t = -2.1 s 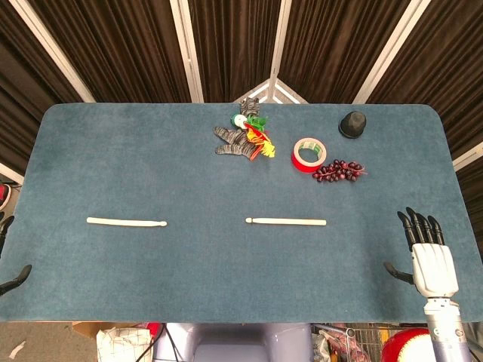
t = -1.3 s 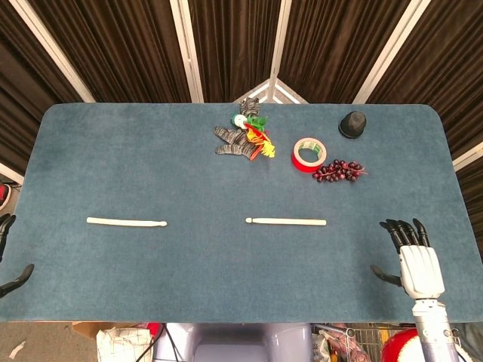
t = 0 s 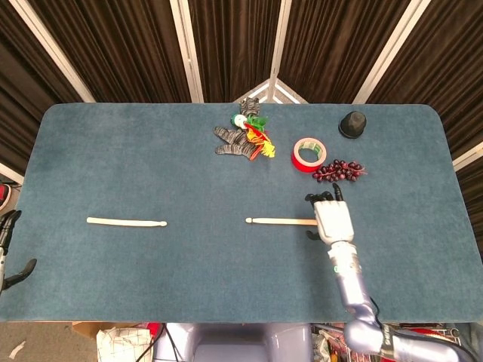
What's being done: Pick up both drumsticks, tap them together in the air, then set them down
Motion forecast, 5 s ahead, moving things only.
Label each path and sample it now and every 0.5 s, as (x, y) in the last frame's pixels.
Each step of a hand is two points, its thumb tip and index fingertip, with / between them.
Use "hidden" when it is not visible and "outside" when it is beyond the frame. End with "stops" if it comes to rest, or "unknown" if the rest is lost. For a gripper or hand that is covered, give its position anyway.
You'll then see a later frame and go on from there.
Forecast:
left robot hand: (35, 259)/(20, 211) (38, 259)/(25, 211) (39, 259)/(27, 211) (40, 259)/(29, 212) (41, 259)/(31, 212) stops
right robot hand: (307, 232)/(306, 199) (297, 232)/(294, 205) (297, 232)/(295, 209) (297, 229)/(296, 211) (299, 228)/(295, 210) (299, 227)/(297, 213) (300, 226)/(299, 215) stops

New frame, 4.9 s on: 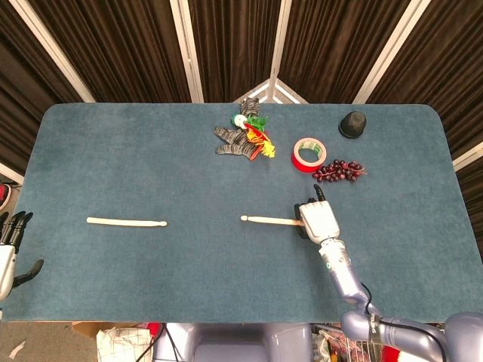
pale wooden drumstick: (282, 221) (285, 221) (294, 217) (308, 210) (315, 206) (318, 204) (320, 202) (322, 201) stops
left robot hand: (42, 260)/(32, 213) (46, 259)/(36, 213) (58, 256)/(52, 209) (73, 242)/(72, 198) (83, 231)/(82, 192) (99, 230)/(102, 202) (104, 229)/(107, 208) (106, 229)/(110, 213) (106, 230)/(109, 216) (107, 230)/(110, 219) (108, 231)/(111, 220)
right robot hand: (297, 227)/(297, 218) (300, 227)/(301, 217) (311, 224)/(313, 214) (324, 219)/(327, 209) (331, 216)/(334, 206) (334, 213)/(337, 204) (336, 212)/(340, 203) (337, 211)/(342, 202) stops

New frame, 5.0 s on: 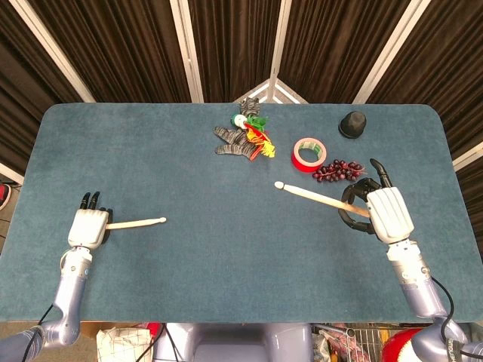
pale wooden drumstick: (127, 225) (124, 223) (120, 221) (119, 217) (123, 210) (137, 200) (162, 190) (204, 195) (212, 186) (221, 187) (224, 188)
pale wooden drumstick: (324, 199) (325, 201) (328, 199) (326, 198) (328, 193) (331, 185) (326, 176) (298, 180) (288, 175) (272, 176) (273, 182)
left robot hand: (108, 231)/(111, 220) (106, 231)/(108, 221) (102, 230)/(104, 220) (101, 226)/(103, 216) (105, 218)/(107, 209) (122, 207)/(123, 198) (151, 195)/(150, 187) (196, 199)/(195, 191) (202, 192)/(200, 184) (209, 192)/(208, 184) (216, 192)/(214, 184)
right robot hand: (339, 210)/(343, 201) (340, 210)/(344, 201) (343, 210)/(346, 201) (341, 209)/(345, 200) (343, 204)/(348, 195) (346, 197)/(350, 188) (340, 189)/(345, 180) (313, 192)/(317, 183) (303, 187)/(307, 178) (289, 189)/(293, 179) (291, 194)/(294, 185)

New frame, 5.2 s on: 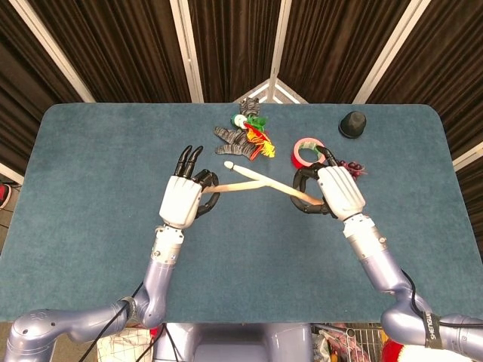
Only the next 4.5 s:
pale wooden drumstick: (226, 188) (232, 189) (228, 188) (199, 190) (149, 196) (112, 206) (132, 223) (138, 226) stops
pale wooden drumstick: (274, 184) (274, 186) (282, 185) (303, 186) (323, 203) (327, 223) (318, 228) (320, 235) stops
left robot hand: (218, 192)/(217, 184) (222, 194)/(220, 186) (216, 193)/(215, 185) (184, 194)/(183, 186) (131, 200)/(130, 192) (96, 212)/(96, 203) (112, 226)/(118, 216) (110, 227)/(120, 206) (97, 229)/(106, 200) (56, 250)/(54, 208)
right robot hand: (291, 197)/(295, 187) (292, 199)/(295, 189) (298, 198)/(302, 188) (318, 198)/(322, 188) (338, 212)/(340, 203) (342, 231)/(343, 222) (334, 236)/(335, 226) (338, 239)/(335, 222) (342, 244)/(337, 203) (363, 251)/(371, 205)

